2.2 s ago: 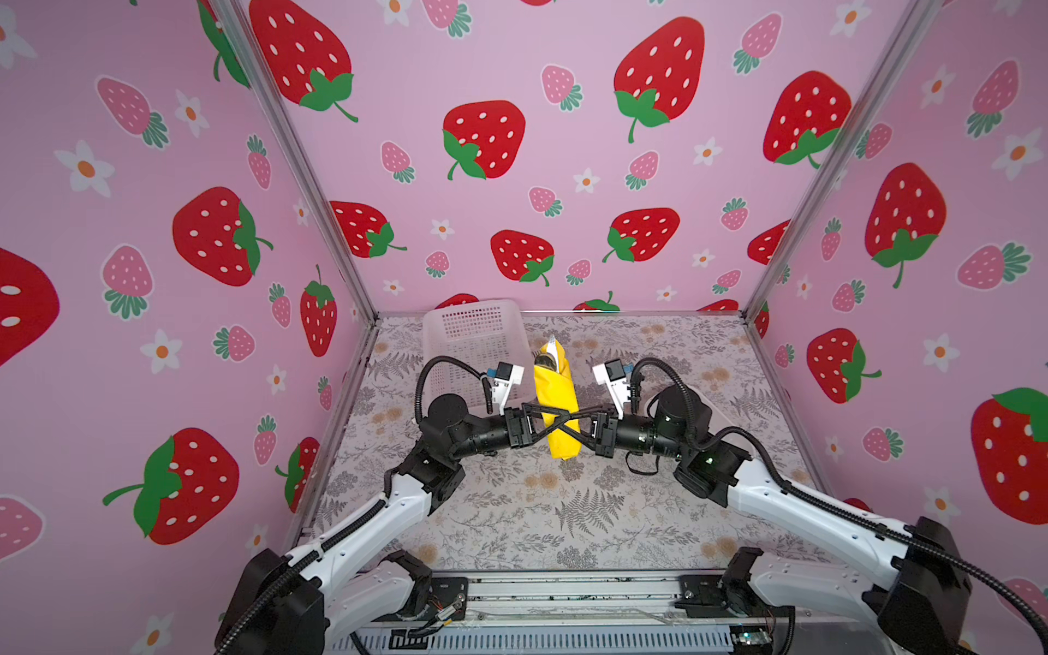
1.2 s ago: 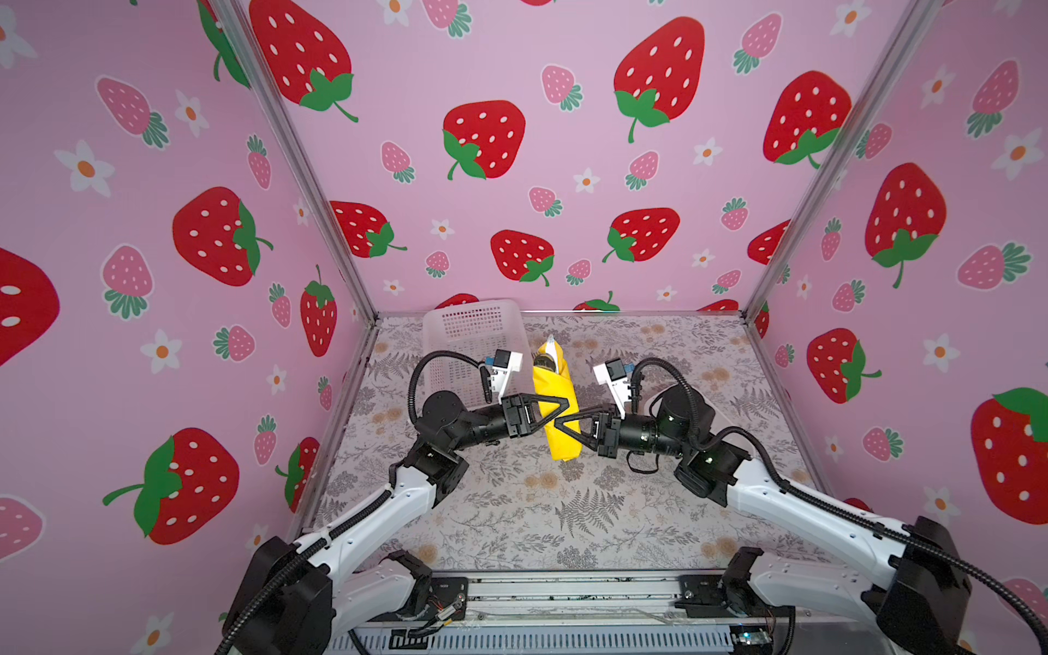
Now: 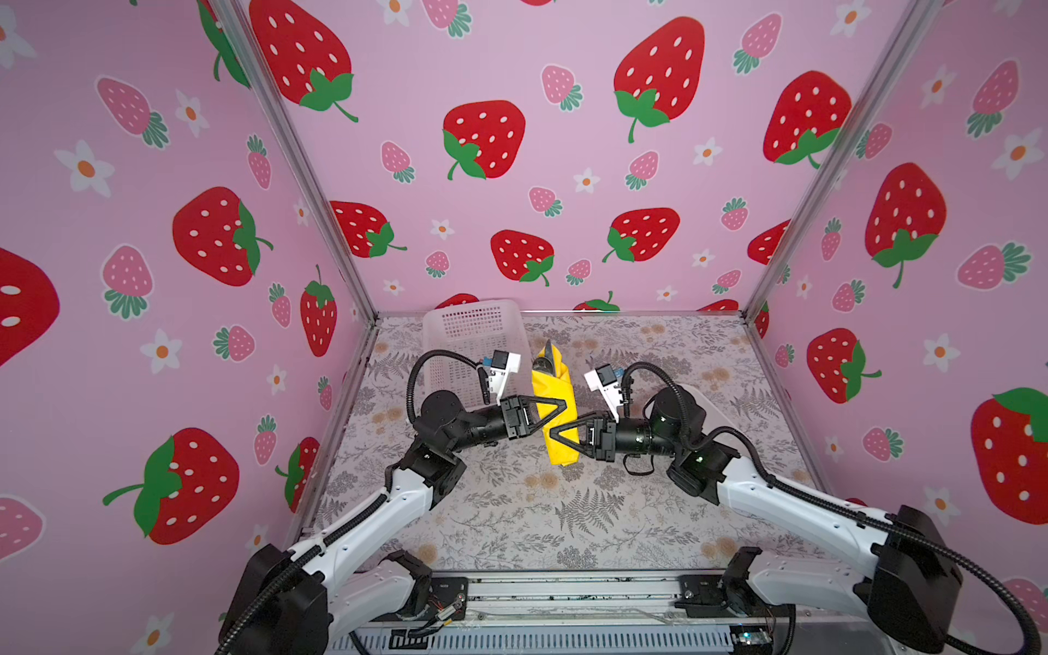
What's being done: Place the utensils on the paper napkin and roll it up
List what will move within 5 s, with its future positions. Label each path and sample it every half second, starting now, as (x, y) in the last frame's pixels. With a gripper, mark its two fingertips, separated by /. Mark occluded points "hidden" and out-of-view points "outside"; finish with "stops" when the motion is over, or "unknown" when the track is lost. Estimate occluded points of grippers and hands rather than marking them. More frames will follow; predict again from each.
right gripper: (549, 429)/(549, 436) (549, 429)/(549, 434) (549, 426)/(549, 432) (550, 424)/(550, 431) (549, 426)/(549, 432) (549, 427)/(549, 432) (554, 423)/(554, 429) (567, 409)/(567, 416) (568, 402)/(568, 408) (565, 405)/(565, 411) (561, 412)/(561, 418)

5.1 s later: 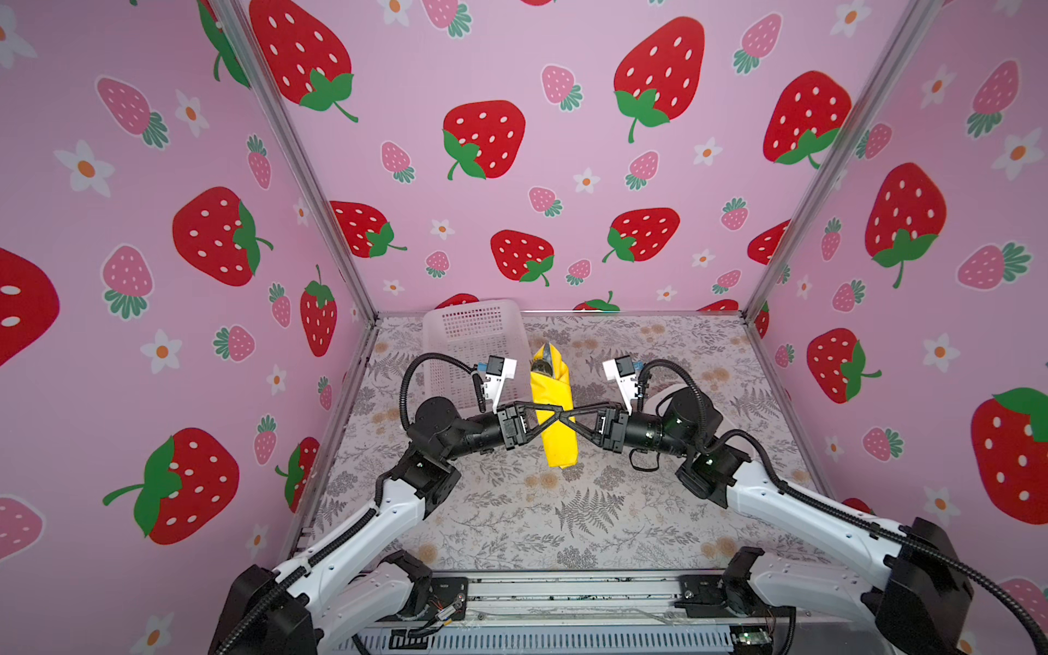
yellow napkin roll with utensils: (553, 408) (532, 403) (511, 396) (498, 391) (497, 390) (500, 393) (512, 394) (530, 401) (531, 407) stops
white perforated basket: (478, 354) (478, 354) (478, 354) (478, 354) (492, 378) (500, 392) stops
left gripper: (563, 408)/(563, 413) (542, 401)/(542, 408) (519, 395)/(519, 400) (506, 386)/(506, 391) (504, 384)/(504, 389) (507, 387)/(507, 392) (519, 390)/(519, 395) (537, 398)/(537, 402) (538, 404)/(536, 409) stops
right gripper: (560, 413)/(560, 419) (586, 398)/(585, 404) (550, 383)/(549, 390) (527, 378)/(524, 386) (530, 415)/(525, 426) (540, 428)/(535, 439) (556, 425)/(551, 435) stops

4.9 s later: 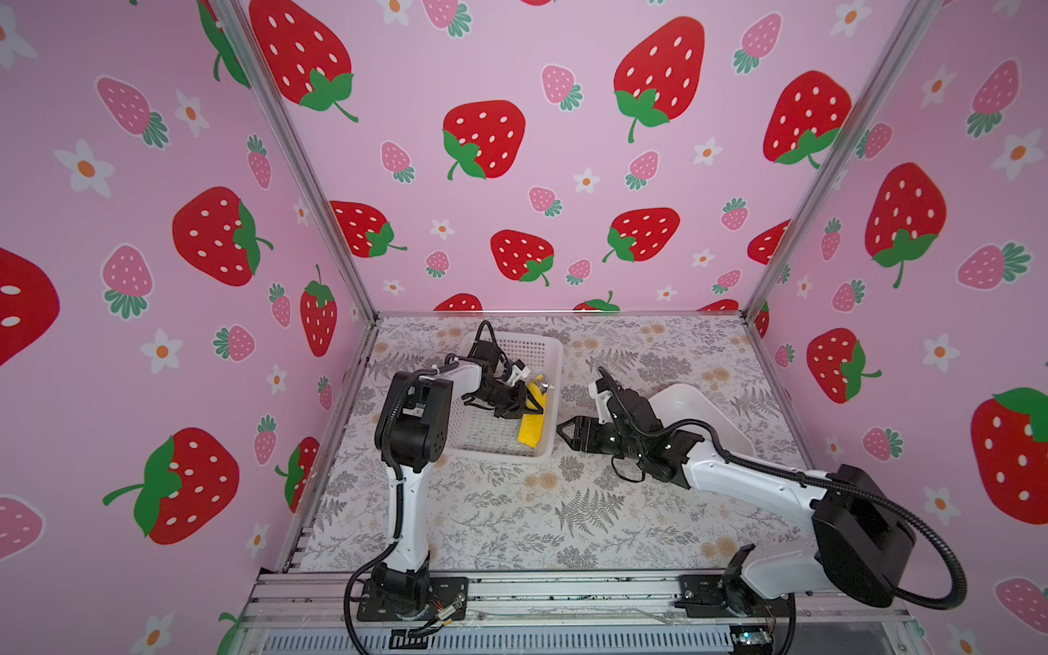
left gripper: (544, 408)/(540, 414) (540, 401)/(537, 408) (533, 400)/(533, 409) (525, 398)/(528, 411) (524, 397)/(529, 410) (513, 393)/(514, 406) (484, 397)/(486, 418) (456, 401)/(462, 430) (440, 401)/(449, 429) (439, 395)/(449, 422) (442, 385)/(453, 413)
right gripper: (560, 422)/(557, 432) (560, 422)/(557, 432) (560, 422)/(557, 432) (560, 422)/(557, 432) (564, 422)/(563, 432) (597, 415)/(601, 438) (648, 405)/(645, 439) (691, 403)/(680, 436) (702, 410)/(693, 436) (691, 404)/(684, 434) (687, 399)/(680, 430)

